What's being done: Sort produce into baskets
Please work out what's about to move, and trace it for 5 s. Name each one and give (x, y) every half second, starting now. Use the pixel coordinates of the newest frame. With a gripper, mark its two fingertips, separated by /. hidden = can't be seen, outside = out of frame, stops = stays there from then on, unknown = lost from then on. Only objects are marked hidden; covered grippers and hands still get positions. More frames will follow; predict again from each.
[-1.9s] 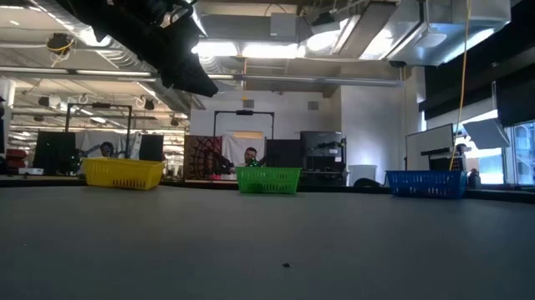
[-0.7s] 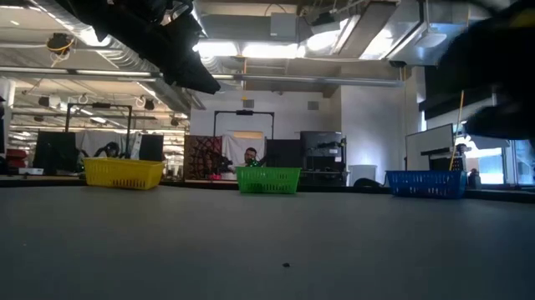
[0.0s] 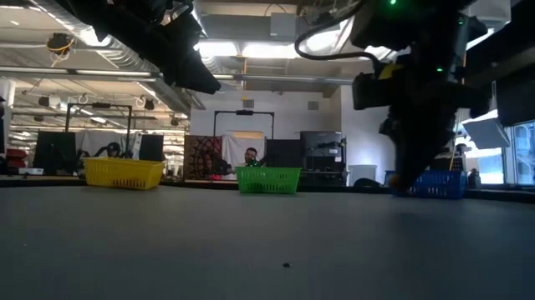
small round orange fruit: (396, 181) (373, 167) (351, 154) (328, 140) (376, 138) (401, 146) hidden hidden hidden hidden hidden
robot's left gripper: (215, 91)/(219, 88) (211, 90)/(214, 87) (202, 88)/(205, 86) (199, 92)/(201, 90) (199, 92)/(201, 90) (199, 92)/(202, 90) (199, 92)/(201, 90) (200, 91)/(202, 89) (203, 80)/(202, 78) (199, 75)/(199, 75) (182, 86)/(182, 86)
robot's right gripper: (404, 187)/(403, 187) (347, 162)/(347, 162) (314, 148)/(315, 148) (329, 140)/(329, 140) (376, 137)/(376, 137) (402, 147)/(403, 147) (414, 158)/(418, 158) (399, 149)/(409, 150) (346, 108)/(348, 112) (350, 104)/(350, 105) (376, 88)/(376, 88)

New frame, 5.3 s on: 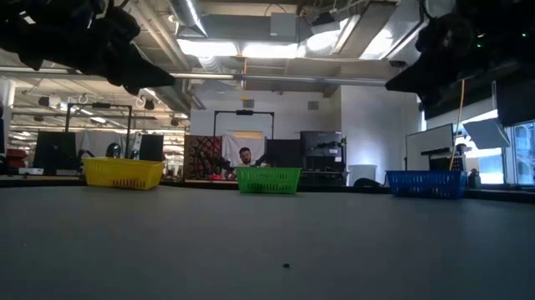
robot's left gripper: (175, 80)/(175, 80) (170, 78)/(170, 78) (159, 89)/(159, 89) (152, 89)/(152, 89) (148, 93)/(147, 93) stops
robot's right gripper: (386, 85)/(386, 86) (402, 91)/(402, 92) (408, 104)/(408, 105) (406, 108)/(406, 108) (406, 112)/(406, 113) stops

